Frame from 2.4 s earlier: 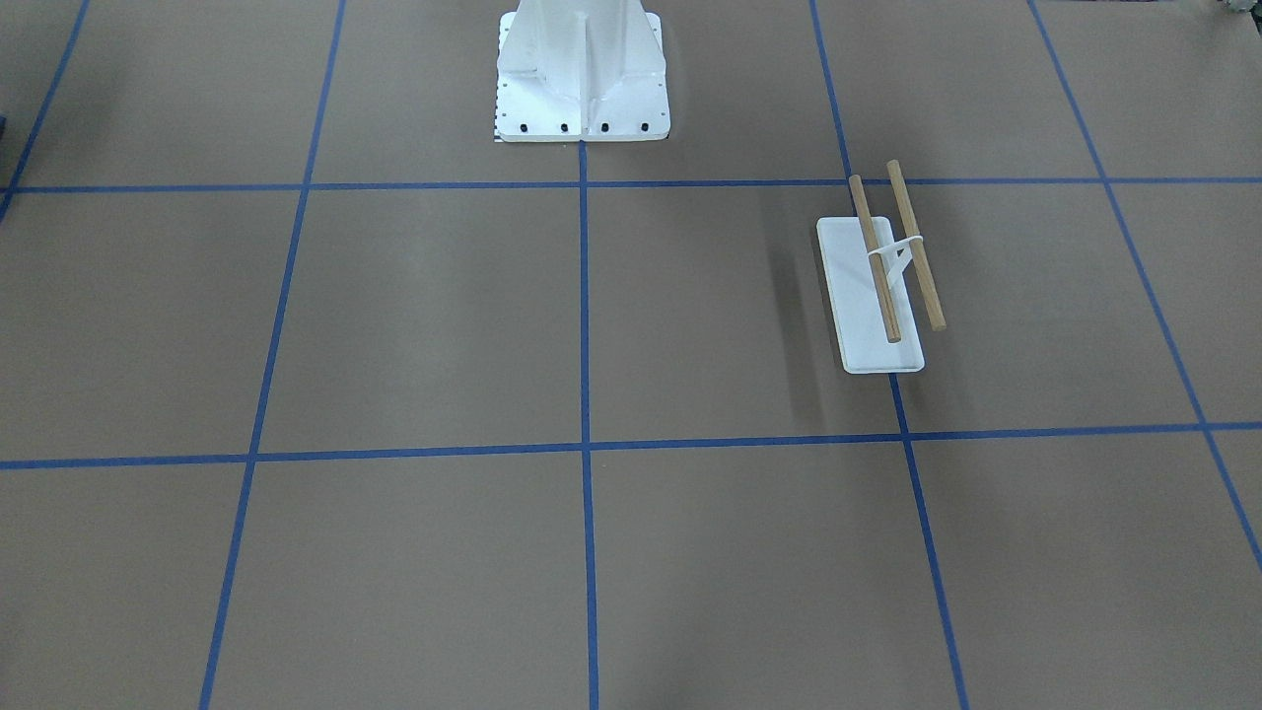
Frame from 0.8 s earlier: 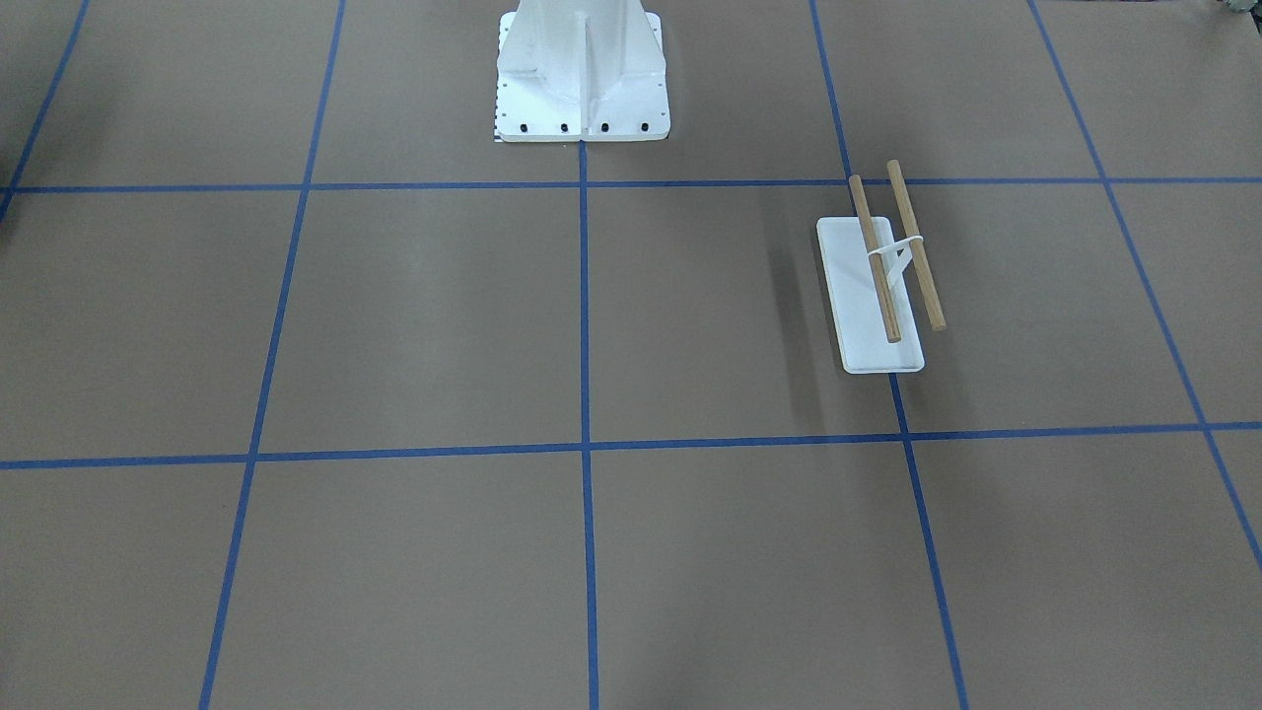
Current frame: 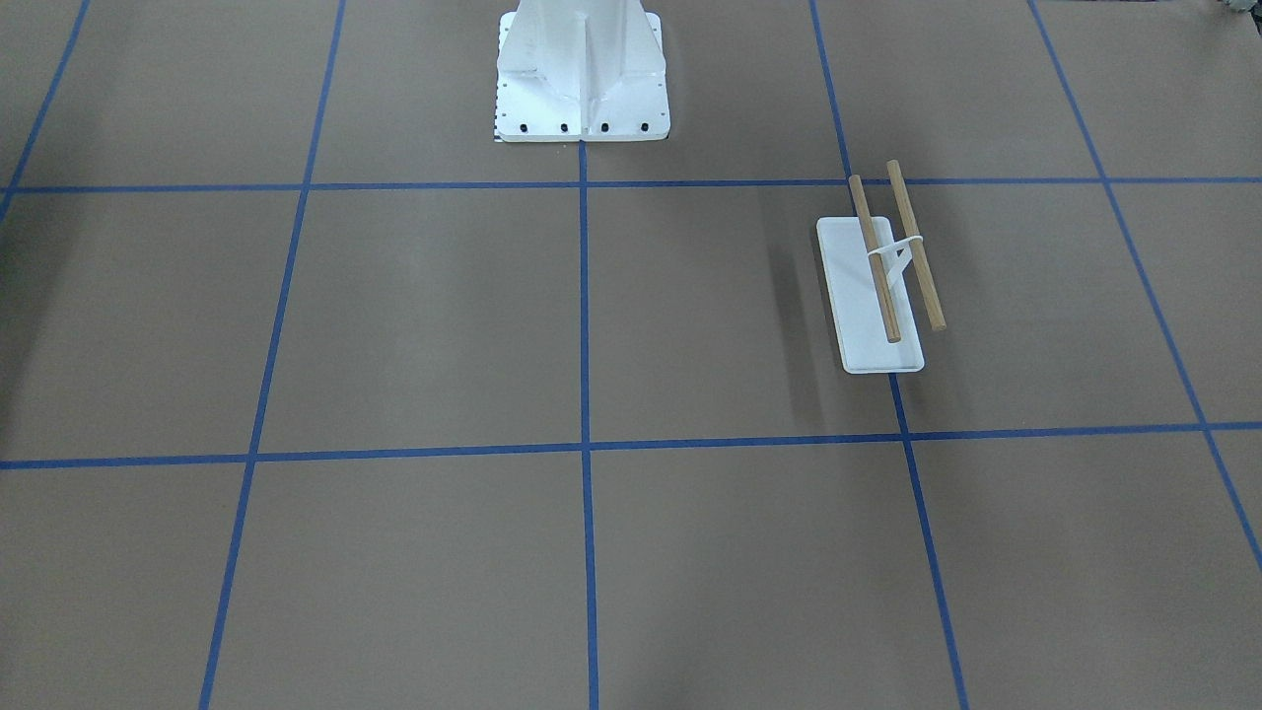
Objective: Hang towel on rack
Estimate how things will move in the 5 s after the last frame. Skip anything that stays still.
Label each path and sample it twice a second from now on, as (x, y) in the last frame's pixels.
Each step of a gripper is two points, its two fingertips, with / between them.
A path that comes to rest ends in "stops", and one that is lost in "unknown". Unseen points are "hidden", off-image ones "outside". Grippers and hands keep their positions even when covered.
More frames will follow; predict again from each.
blue and grey towel: hidden hidden hidden (348, 381) (431, 360) (514, 339) (564, 320) (596, 303) (617, 291) (621, 287) (626, 286)
robot's left gripper: outside outside (1227, 293)/(1172, 268) (1042, 313)/(995, 298) (822, 321)/(772, 312) (762, 305)/(713, 299) (734, 294)/(684, 291) (711, 283)/(662, 280) (696, 279)/(645, 277) (686, 274)/(635, 271) (681, 276)/(634, 274)
robot's right gripper: outside outside (132, 360)/(131, 361) (352, 319)/(351, 320) (457, 299)/(456, 300) (555, 268)/(555, 269) (621, 227)/(621, 227) (646, 224)/(645, 224) stops

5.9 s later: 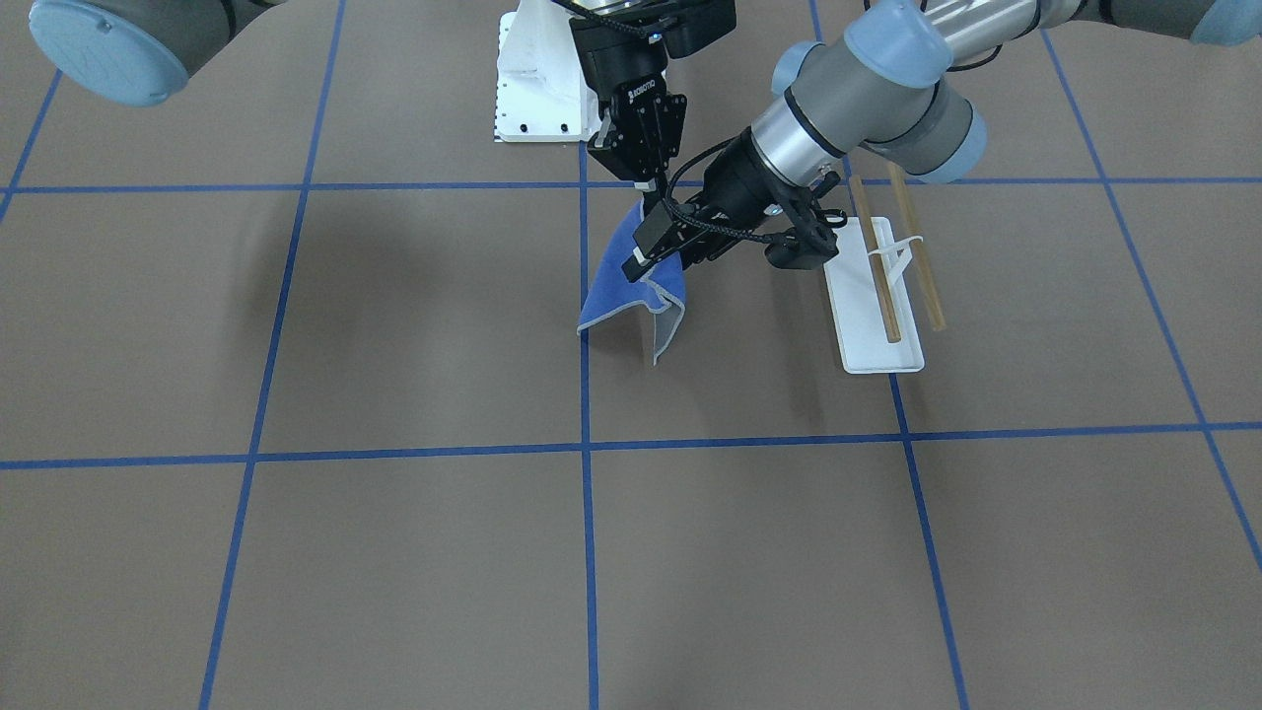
blue and grey towel: (637, 282) (637, 287) (639, 291) (644, 293) (662, 291) (718, 284) (785, 276) (840, 279) (892, 285) (925, 291) (903, 297)
robot's left gripper: (663, 278)/(628, 276) (644, 279)/(641, 279) (644, 279)/(643, 278) (647, 280)/(646, 280) (658, 277)/(657, 276) (738, 260)/(737, 260) (834, 253)/(833, 253) (928, 252)/(927, 252) (974, 264)/(973, 264) (999, 287)/(987, 286) (1073, 294)/(1022, 288)
robot's right gripper: (662, 212)/(662, 212) (660, 213)/(660, 213) (669, 200)/(661, 207) (674, 148)/(630, 181) (600, 148)/(536, 195) (468, 269)/(383, 316) (279, 390)/(175, 426) (130, 417)/(19, 450) (54, 421)/outside (17, 423)/outside outside

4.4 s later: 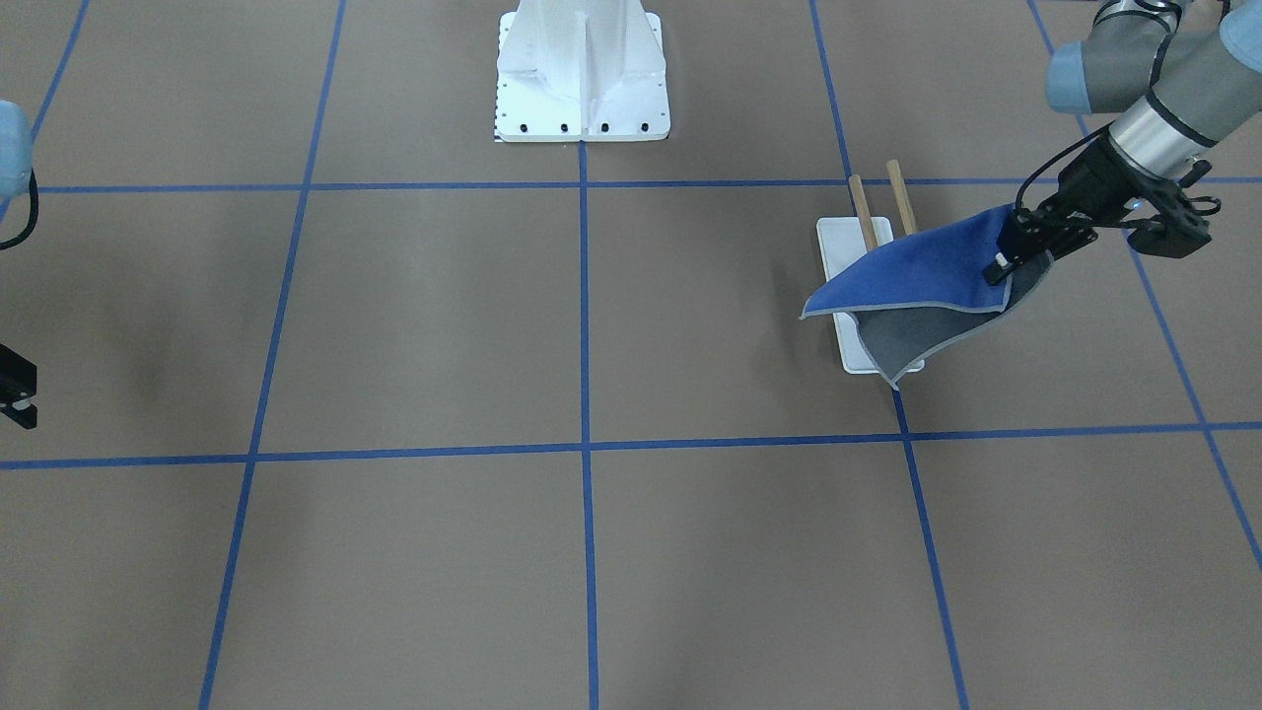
blue and grey towel: (931, 290) (909, 296) (893, 300) stops
robot's left gripper: (994, 283)/(989, 283) (1048, 291)/(1004, 287) (1169, 304)/(1103, 296) outside outside outside outside outside stops
robot's right gripper: (28, 423)/outside outside outside outside outside outside outside outside outside outside outside

